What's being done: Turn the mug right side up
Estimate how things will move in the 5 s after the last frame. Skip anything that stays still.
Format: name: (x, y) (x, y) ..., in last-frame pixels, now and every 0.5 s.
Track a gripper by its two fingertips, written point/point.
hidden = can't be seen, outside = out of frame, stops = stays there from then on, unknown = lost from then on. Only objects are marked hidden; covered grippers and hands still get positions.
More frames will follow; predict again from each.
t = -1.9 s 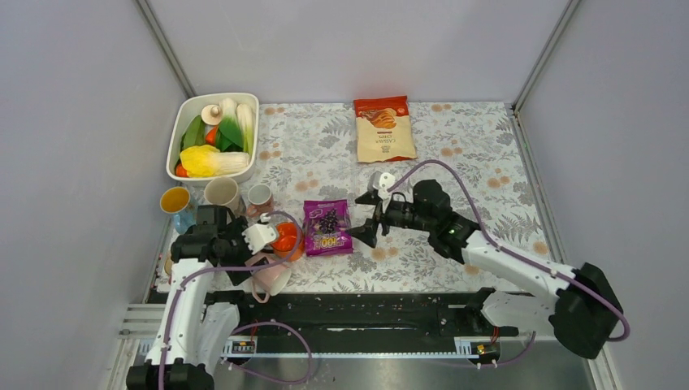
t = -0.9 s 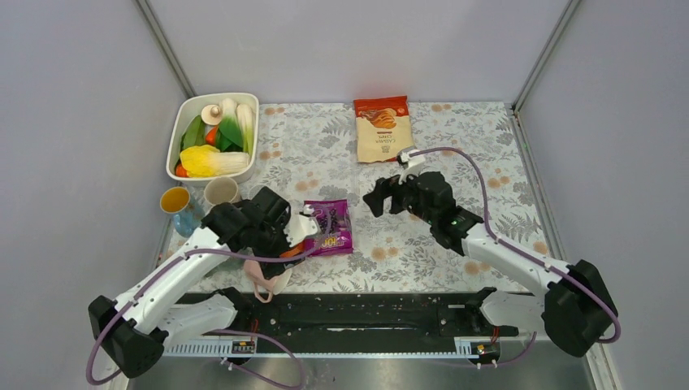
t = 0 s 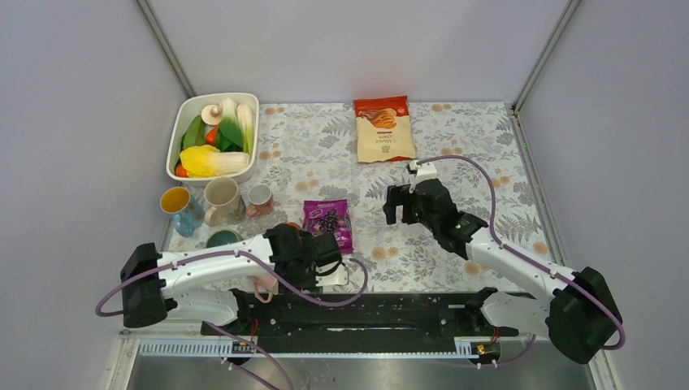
pink mug: (265, 276) (264, 276) (262, 275) (267, 273) (269, 268) (259, 262) (254, 256) stops
robot's left gripper: (288, 271)/(288, 288) (289, 266)/(286, 278) (285, 262)/(282, 271) (279, 261)/(279, 262) (276, 246)/(276, 247) (258, 242)/(259, 243) (252, 238)/(252, 239) (250, 236)/(254, 243) (235, 202)/(253, 219) (245, 187)/(274, 200) (240, 179)/(272, 189)
robot's right gripper: (384, 207)/(412, 202) (384, 210)/(411, 204) (382, 211)/(409, 205) (382, 211)/(409, 205) (381, 212)/(407, 205) (380, 212)/(407, 205) (380, 212)/(406, 205) (380, 212)/(407, 205) (389, 208)/(416, 202) (450, 193)/(481, 200) (448, 198)/(478, 204)

